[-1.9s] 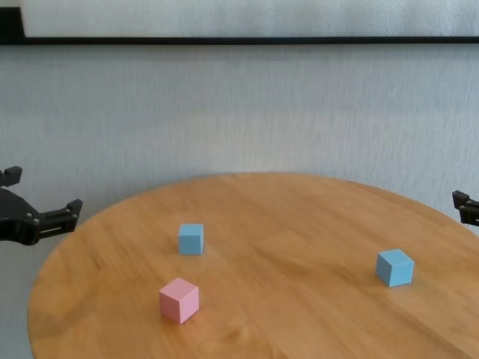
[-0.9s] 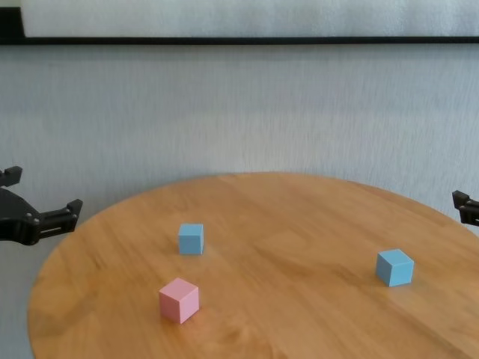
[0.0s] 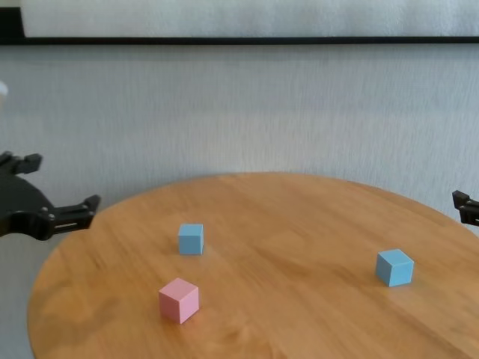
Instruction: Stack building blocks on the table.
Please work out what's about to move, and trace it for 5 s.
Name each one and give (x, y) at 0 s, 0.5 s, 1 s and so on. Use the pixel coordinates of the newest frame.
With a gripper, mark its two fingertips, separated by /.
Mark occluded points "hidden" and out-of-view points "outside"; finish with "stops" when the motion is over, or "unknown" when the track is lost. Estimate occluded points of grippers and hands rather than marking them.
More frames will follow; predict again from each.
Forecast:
robot's left gripper: (33, 153)/(87, 190) (66, 155)/(120, 194) (105, 195)/(159, 231) (129, 234)/(182, 266) (144, 257)/(196, 286) (150, 266)/(201, 295) (152, 270)/(202, 300) (151, 274)/(200, 303) (150, 279)/(199, 308) (152, 280)/(199, 308) (157, 281)/(196, 304)

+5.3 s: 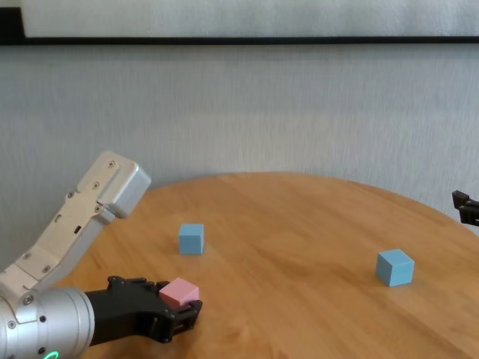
pink cube: (179, 301) (181, 286) (214, 258) (249, 247) (266, 256) (278, 270) (283, 277) (282, 280) (278, 280) stops
robot's left gripper: (161, 283)/(191, 300) (169, 274)/(189, 286) (200, 245)/(218, 258) (235, 236)/(253, 250) (256, 239)/(273, 253) (269, 255)/(286, 269) (272, 266)/(289, 279) (270, 266)/(289, 280) (258, 247)/(286, 268) (200, 197)/(241, 224) (134, 178)/(181, 207)

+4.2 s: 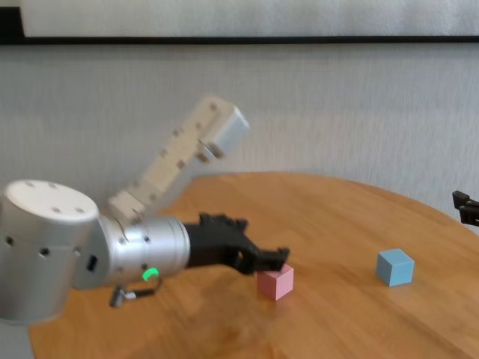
robot's left gripper: (242, 228)/(276, 252) (168, 184)/(212, 212) (126, 180)/(173, 209) (131, 180)/(177, 210) (133, 180)/(180, 209) stops
robot's right gripper: (453, 197)/outside (453, 197)/outside (440, 201)/outside (406, 215)/(462, 198) (382, 238)/(437, 222) (368, 246)/(422, 232) (364, 249)/(419, 235) (362, 252)/(417, 239) (360, 257)/(413, 244) (357, 260)/(410, 246) (361, 264)/(408, 250)

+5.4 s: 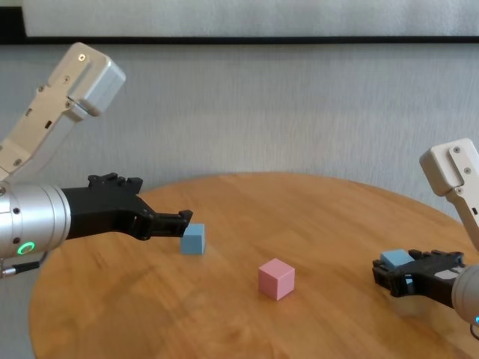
blue cube: (397, 268) (397, 264) (338, 254) (314, 254) (293, 254) (285, 253) (280, 255) (278, 255) (275, 255) stops
robot's right gripper: (371, 264)/(404, 255) (371, 260)/(392, 254) (325, 252)/(344, 245) (282, 250)/(299, 241) (272, 253)/(289, 244) (263, 253)/(280, 245) (258, 256)/(275, 247) (257, 255)/(274, 247) (254, 255)/(271, 247) (250, 252)/(269, 242) (248, 247)/(279, 231)

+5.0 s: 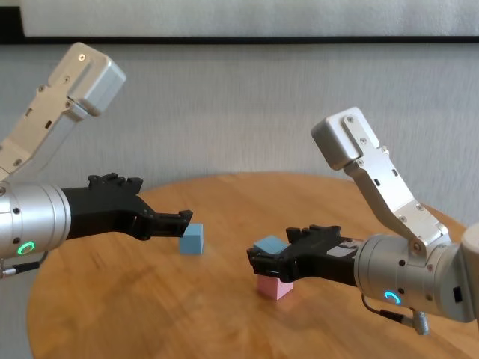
robot's left gripper: (135, 179)/(181, 209) (135, 179)/(181, 209) (135, 179)/(181, 209) (131, 183)/(177, 212) (120, 187)/(168, 211) (116, 187)/(164, 207) (136, 189)/(183, 209) (155, 195)/(202, 215) (159, 198)/(205, 218) (165, 205)/(211, 224) (168, 211)/(213, 231)
robot's right gripper: (248, 247)/(279, 231) (276, 203)/(321, 187) (337, 184)/(385, 172) (355, 205)/(403, 192) stops

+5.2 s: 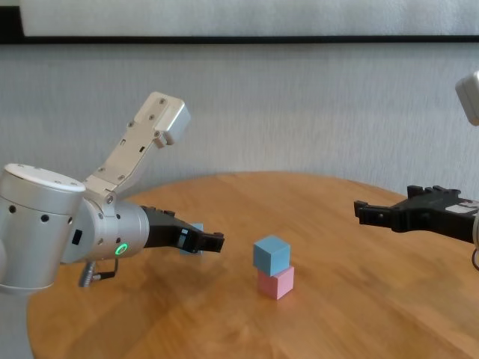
blue cube: (191, 239) (191, 239) (191, 239) (191, 239) (191, 239) (191, 238) (190, 236) (184, 226) (168, 205) (186, 192) (219, 188)
robot's left gripper: (167, 213)/(213, 233) (167, 217)/(212, 236) (166, 221)/(211, 241) (164, 223)/(208, 242) (163, 223)/(207, 242) (165, 224)/(204, 240) (171, 225)/(198, 236) (173, 224)/(192, 232) (159, 206)/(177, 214) (163, 183)/(182, 192) (205, 183)/(224, 192)

